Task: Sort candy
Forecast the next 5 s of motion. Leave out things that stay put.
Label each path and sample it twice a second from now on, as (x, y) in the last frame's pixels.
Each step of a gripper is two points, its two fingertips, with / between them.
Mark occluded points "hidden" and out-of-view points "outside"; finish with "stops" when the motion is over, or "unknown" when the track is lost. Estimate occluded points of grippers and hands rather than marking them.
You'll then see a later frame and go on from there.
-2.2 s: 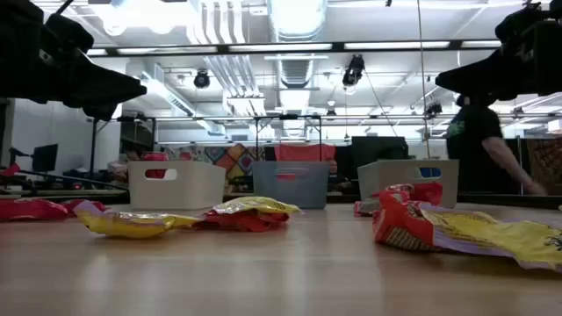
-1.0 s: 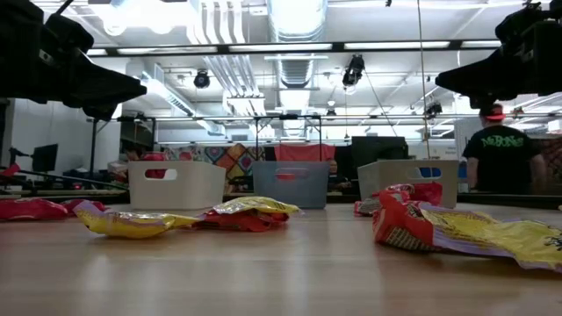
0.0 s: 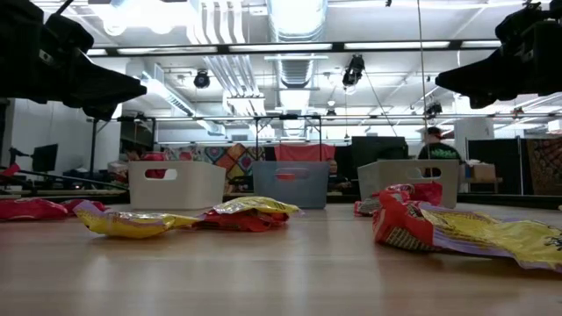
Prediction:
orange Reese's candy packet: (376, 205) (376, 205) (376, 205) (376, 205) (376, 205) (376, 205) (376, 205) (376, 205) (376, 204) (374, 194) (361, 170)
robot's left gripper: (143, 91)/(139, 87) (143, 91)/(139, 87) (144, 74)/(140, 68) (147, 49)/(144, 41) (158, 71)/(156, 63) (163, 82)/(161, 74) (166, 50)/(163, 41) (169, 51)/(166, 43) (169, 47)/(166, 39) (170, 50)/(167, 42) (172, 54)/(169, 46)
robot's right gripper: (439, 89)/(436, 91) (439, 89)/(436, 91) (439, 89)/(436, 91) (437, 78)/(436, 85) (428, 119)/(429, 124) (410, 107)/(412, 110) (381, 105)/(383, 107) (390, 141)/(386, 142) (388, 192)/(381, 187) (389, 209)/(387, 207) (373, 173)/(373, 173)

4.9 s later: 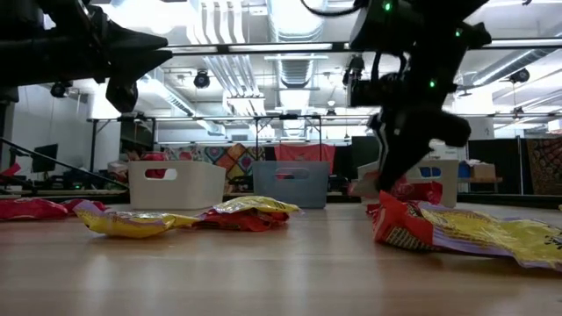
orange Reese's candy packet: (373, 187) (310, 102) (299, 121) (296, 146) (292, 170) (288, 195) stops
orange Reese's candy packet: (234, 219) (234, 219) (234, 219) (234, 219) (234, 219) (234, 219) (234, 219) (234, 219) (231, 217) (224, 215) (216, 218)
robot's left gripper: (172, 54)/(169, 46) (172, 55)/(169, 47) (174, 61)/(171, 53) (175, 64)/(172, 56) (186, 50)/(183, 40) (182, 91)/(174, 83) (229, 155)/(205, 157) (250, 205)/(227, 227) (243, 210)/(237, 216) (235, 192)/(235, 192) (229, 209)/(221, 214)
robot's right gripper: (380, 186)/(380, 186) (308, 104)/(308, 104) (297, 124)/(298, 124) (294, 139)/(299, 140) (299, 86)/(302, 92) (358, 48)/(355, 62) (387, 55)/(380, 70) (395, 64)/(388, 77) stops

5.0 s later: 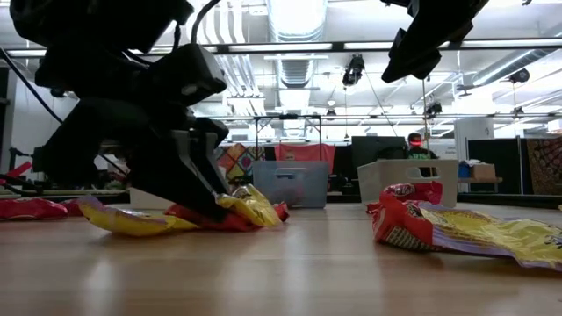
yellow candy packet: (246, 206) (247, 206) (244, 202) (240, 191) (235, 167) (230, 125) (226, 83) (208, 121) (190, 160) hidden hidden
robot's left gripper: (229, 209)/(221, 214) (228, 210)/(217, 216) (230, 196)/(219, 200) (222, 202)/(221, 203) (223, 160)/(223, 160) (236, 72)/(236, 72) (222, 79)/(222, 79) (197, 126)/(197, 126) (186, 166)/(186, 166) (191, 171)/(194, 172) (203, 137)/(206, 136)
robot's right gripper: (393, 66)/(387, 78) (393, 67)/(387, 79) (393, 67)/(387, 79) (393, 67)/(387, 79) (390, 70)/(384, 80) (378, 78)/(373, 84) (370, 99)/(369, 102) (368, 100)/(367, 102) (370, 104)/(369, 106) (372, 108)/(371, 111) (379, 113)/(378, 117)

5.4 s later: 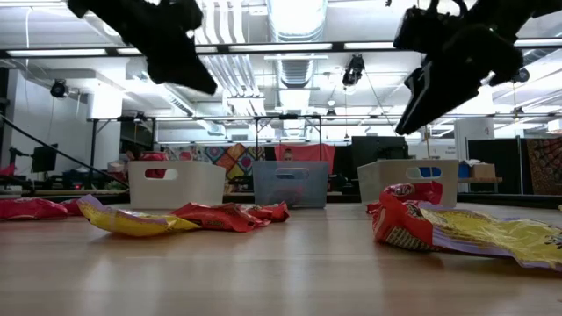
red KitKat packet: (412, 195) (412, 195) (413, 195) (418, 197) (409, 184) (358, 129) (376, 142) (396, 164) hidden hidden hidden
robot's left gripper: (213, 90)/(215, 87) (207, 76)/(207, 71) (206, 76)/(207, 71) (206, 76)/(207, 71) (206, 76)/(207, 71) (208, 83)/(209, 79) (208, 82)/(209, 78) (208, 82)/(209, 78) (208, 83)/(208, 78) (204, 99)/(203, 94) (202, 127)/(189, 119)
robot's right gripper: (406, 130)/(400, 132) (417, 166)/(402, 160) (430, 211)/(410, 200) (421, 211)/(413, 207) (414, 197)/(411, 197) (341, 114)/(340, 115) (377, 144)/(376, 145) (394, 166)/(394, 166) (394, 166)/(395, 166) (385, 123)/(386, 126) (408, 93)/(406, 101)

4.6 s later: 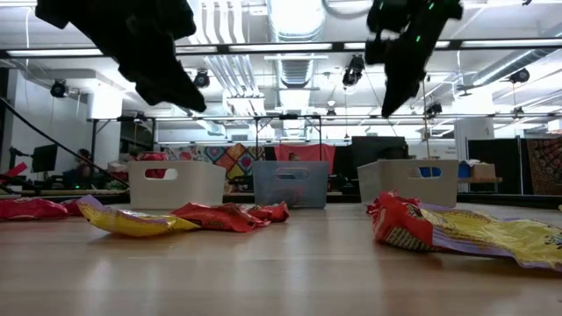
orange Reese's candy packet: (220, 217) (220, 217) (220, 217) (220, 214) (216, 168) (236, 63) (249, 43) (258, 46) (267, 50) (276, 60) (284, 100)
robot's left gripper: (201, 108)/(200, 103) (207, 135)/(188, 128) (214, 197)/(193, 200) (206, 217)/(200, 219) (209, 175)/(209, 175) (237, 42)/(237, 42) (258, 33)/(258, 33) (266, 34)/(266, 34) (266, 36)/(266, 36) (251, 52)/(251, 43) (220, 76)/(220, 70)
robot's right gripper: (385, 111)/(385, 115) (416, 98)/(414, 105) (418, 95)/(415, 103) (414, 95)/(412, 103) (402, 86)/(398, 95) (375, 45)/(367, 56) outside/(301, 2) (278, 28)/(276, 31) (275, 37)/(275, 37) (279, 54)/(279, 54) (297, 89)/(297, 89)

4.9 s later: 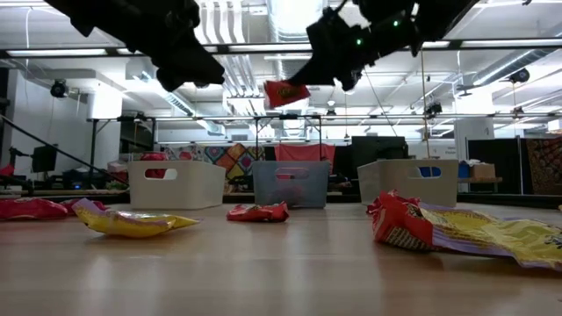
orange Reese's candy packet: (286, 92) (276, 133) (278, 160) (280, 176) (283, 192) stops
red KitKat packet: (77, 209) (77, 209) (77, 209) (77, 209) (77, 209) (77, 209) (77, 209) (76, 210) (98, 188) (187, 97) (254, 54)
robot's left gripper: (221, 80)/(221, 73) (215, 80)/(215, 74) (173, 121)/(173, 117) (131, 138)/(131, 134) (106, 149)/(98, 145) (97, 181)/(85, 185) (97, 199)/(85, 211) (92, 210)/(86, 216) (102, 200)/(101, 200) (210, 78)/(210, 77) (268, 30)/(268, 30)
robot's right gripper: (293, 83)/(293, 83) (283, 124)/(283, 124) (283, 148)/(283, 148) (281, 149)/(290, 150) (280, 111)/(290, 113) (323, 52)/(328, 58) (338, 25)/(341, 36) (337, 24)/(340, 35) (339, 20)/(341, 32) (331, 35)/(330, 48) (283, 39)/(287, 53)

